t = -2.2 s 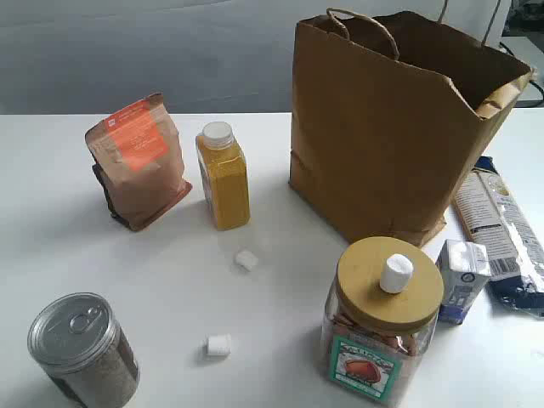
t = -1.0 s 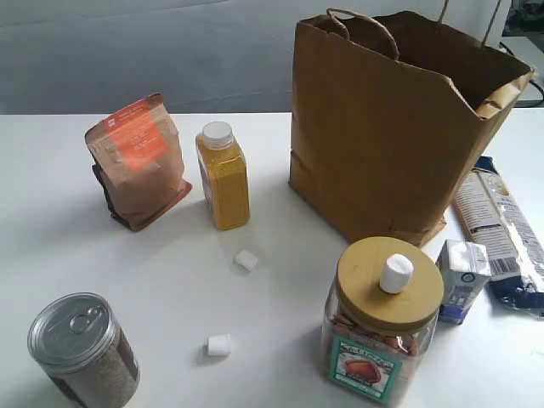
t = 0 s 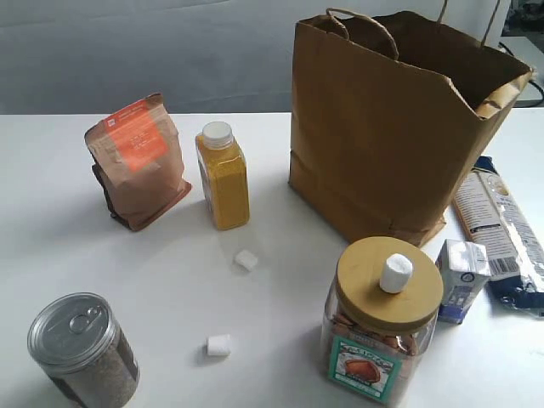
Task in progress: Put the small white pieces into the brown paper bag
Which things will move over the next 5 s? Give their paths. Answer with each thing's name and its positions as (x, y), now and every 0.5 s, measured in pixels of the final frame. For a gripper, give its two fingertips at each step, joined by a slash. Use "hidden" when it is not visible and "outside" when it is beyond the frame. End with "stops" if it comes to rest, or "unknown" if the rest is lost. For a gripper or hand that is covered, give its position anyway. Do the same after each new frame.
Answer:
white marshmallow: (396, 273) (396, 273) (396, 273) (393, 252) (390, 230) hidden (467, 32) hidden hidden hidden hidden
robot's right gripper: outside (380, 294)/(430, 281) (363, 263)/(421, 247) (393, 262)/(398, 261) (416, 125)/(419, 124) outside (469, 15)/(483, 17) (458, 28)/(500, 32) (528, 12)/(528, 12) (295, 180)/(295, 180) (208, 332)/(244, 309)

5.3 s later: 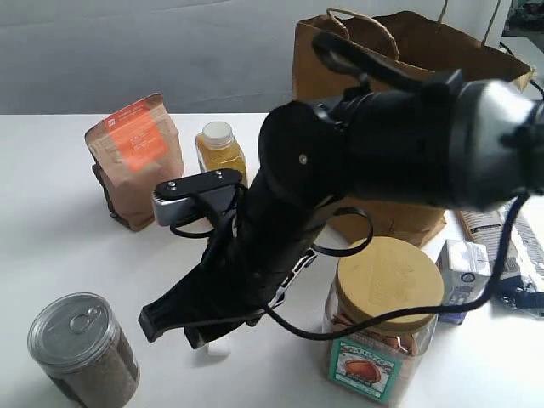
white marshmallow: (218, 345) (218, 345) hidden hidden hidden (342, 83) (443, 24) (437, 17) hidden hidden hidden
robot's right gripper: (188, 340)/(226, 320) (188, 352)/(222, 335) (201, 355)/(234, 339) (220, 353)/(224, 351) (194, 274)/(198, 273) (330, 73)/(334, 72) outside (446, 13)/(469, 16) (443, 34)/(485, 38) outside (329, 146)/(329, 146)

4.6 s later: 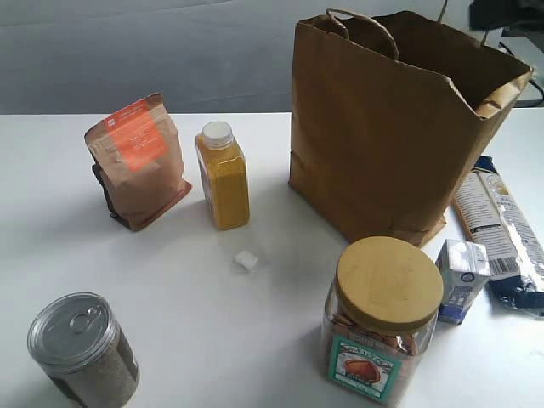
robot's right gripper: (476, 20)/(476, 20) (301, 167)/(302, 167) (212, 241)/(241, 236) (213, 231)/(244, 223) (224, 258)/(264, 249) (224, 260)/(261, 251) (248, 269)/(255, 267) (211, 266)/(215, 264) (400, 128)/(405, 127) outside (486, 38)/(490, 38)

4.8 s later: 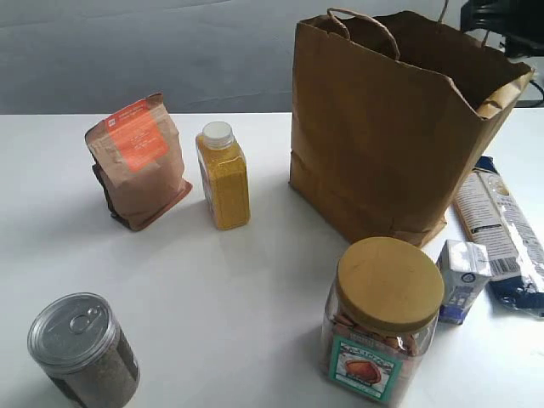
white marshmallow: hidden (469, 44) (469, 45) (467, 48) (461, 69) hidden hidden hidden hidden hidden hidden
robot's right gripper: (515, 45)/(520, 45) (446, 42)/(462, 42) (424, 49)/(480, 48) (422, 52)/(484, 49) (450, 52)/(470, 50) (432, 65)/(509, 56) (534, 12)/outside outside outside outside outside

